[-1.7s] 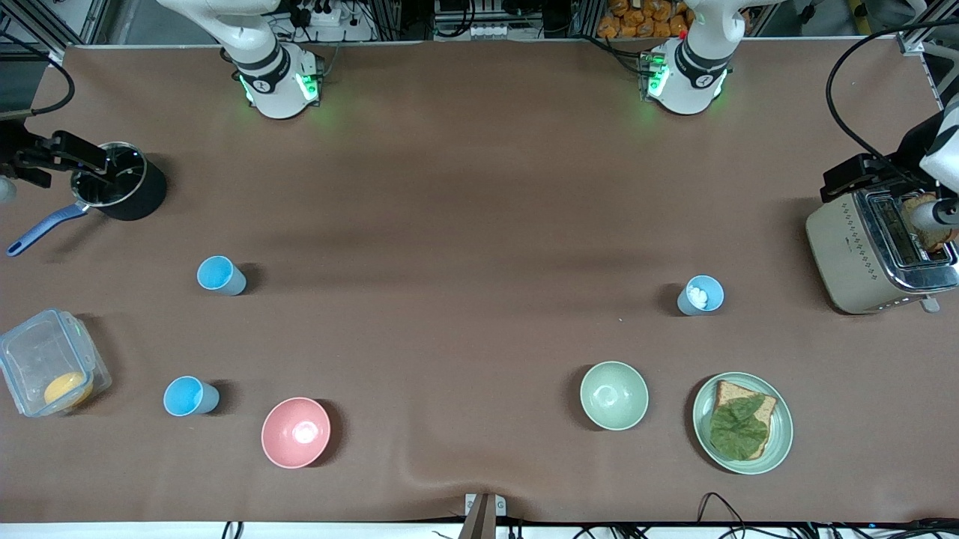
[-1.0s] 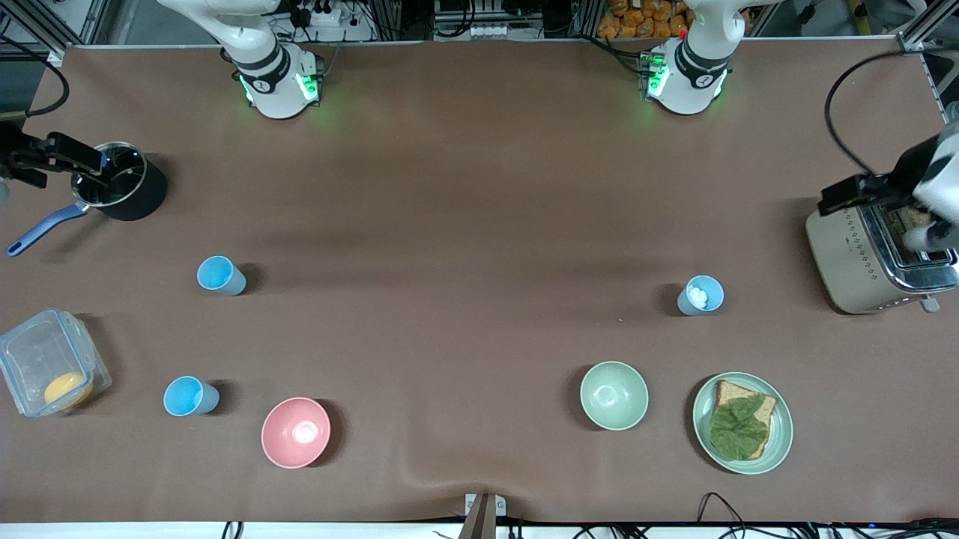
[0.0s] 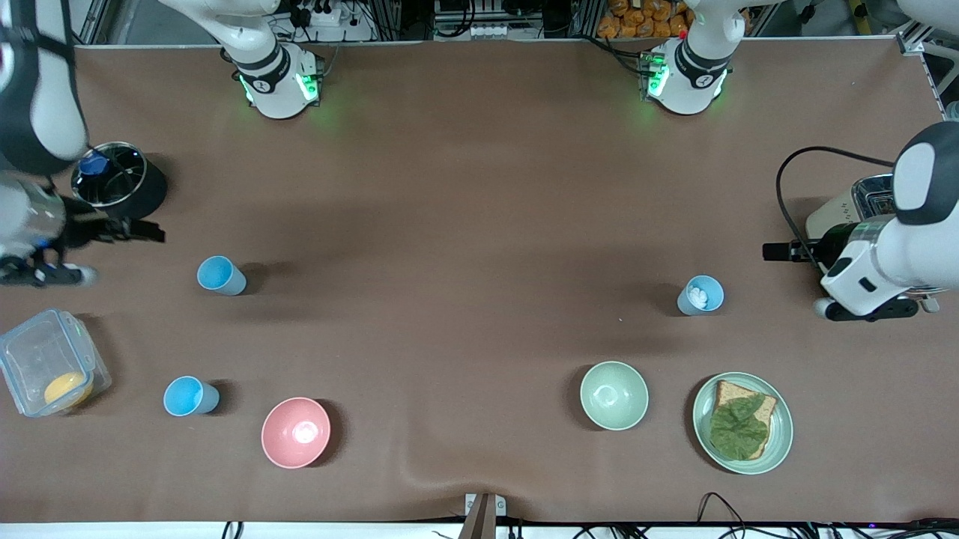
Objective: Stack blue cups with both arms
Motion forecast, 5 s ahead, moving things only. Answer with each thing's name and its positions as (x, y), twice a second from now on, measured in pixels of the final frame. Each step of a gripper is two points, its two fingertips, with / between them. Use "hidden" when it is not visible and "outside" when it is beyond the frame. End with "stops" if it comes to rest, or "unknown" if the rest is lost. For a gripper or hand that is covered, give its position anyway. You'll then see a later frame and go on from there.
blue cup: (220, 275) (220, 275) (220, 275) (220, 275) (219, 272) (217, 266) (213, 259) (215, 256) stops
blue cup with white contents: (700, 295) (700, 295) (700, 295) (700, 295) (700, 295) (700, 295) (700, 296) (699, 296) (686, 294) (662, 291) (615, 280)
robot's left gripper: (764, 252)/(815, 250) (740, 263)/(786, 260) (721, 284)/(763, 281) (711, 295)/(750, 292) (706, 298)/(743, 295) (712, 296)/(729, 295) (715, 295)/(722, 295) (716, 295)/(717, 295) (702, 292)/(704, 292) (676, 288)/(678, 288) (628, 273)/(630, 273)
robot's right gripper: (116, 238)/(162, 238) (150, 271)/(191, 272) (182, 267)/(220, 268) (199, 270)/(225, 269) (211, 270)/(213, 270) (197, 267)/(199, 267) (198, 261)/(200, 261) (200, 257)/(202, 257) stops

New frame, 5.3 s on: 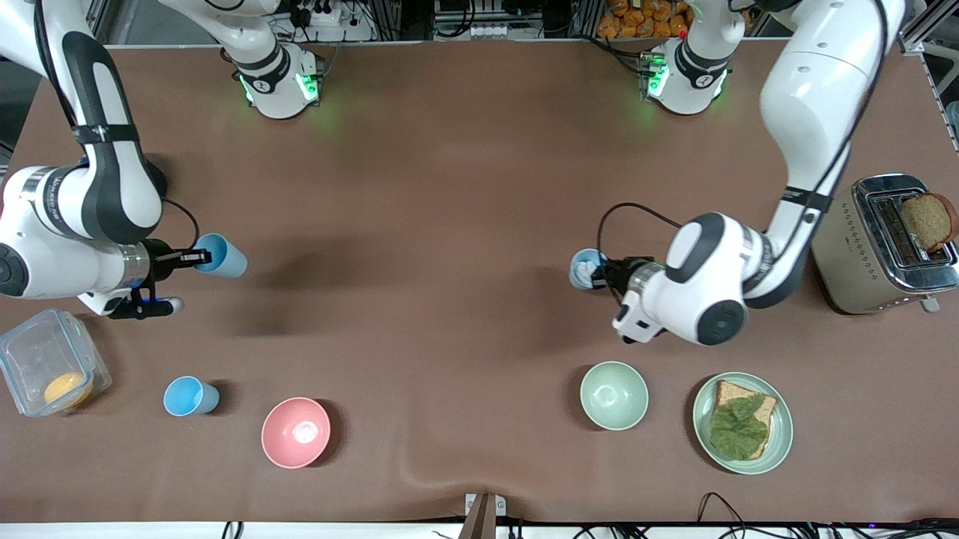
blue cup: (222, 256) (224, 256) (245, 256) (268, 253) (300, 248) (333, 239) (384, 232) (442, 239) (475, 249) (484, 254) (484, 257)
blue cup with white contents: (589, 269) (542, 268) (499, 269) (482, 266) stops
robot's left gripper: (599, 263)/(601, 262) (554, 261)/(555, 260) (509, 260)/(511, 260) (493, 257)/(494, 256) (491, 257)/(493, 256) (481, 266)/(506, 252) (489, 278)/(523, 256) (542, 291)/(576, 263) (608, 306)/(642, 278) (683, 280)/(731, 266) (774, 276)/(832, 274)
robot's right gripper: (207, 257)/(208, 257) (207, 257)/(209, 257) (232, 254)/(234, 254) (253, 253)/(255, 253) (288, 242)/(289, 243) (315, 233)/(317, 234) (364, 224)/(366, 225) (439, 232)/(441, 233) (464, 245)/(466, 246) (476, 240)/(478, 240) (457, 250)/(473, 257)

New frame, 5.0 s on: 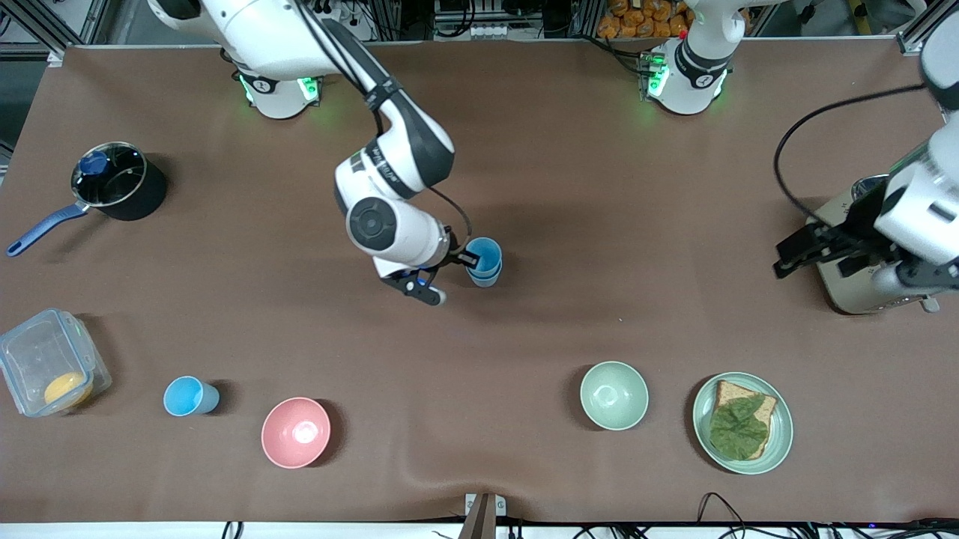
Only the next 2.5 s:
robot's left gripper: (780, 272)/(838, 271) (810, 240)/(873, 241) (813, 226)/(877, 228) (821, 220)/(884, 221) (831, 206)/(897, 205) unknown
robot's right gripper: (452, 250)/(470, 258) (305, 259)/(350, 260) (171, 252)/(224, 247) (67, 206)/(128, 202) (66, 190)/(128, 188) unknown

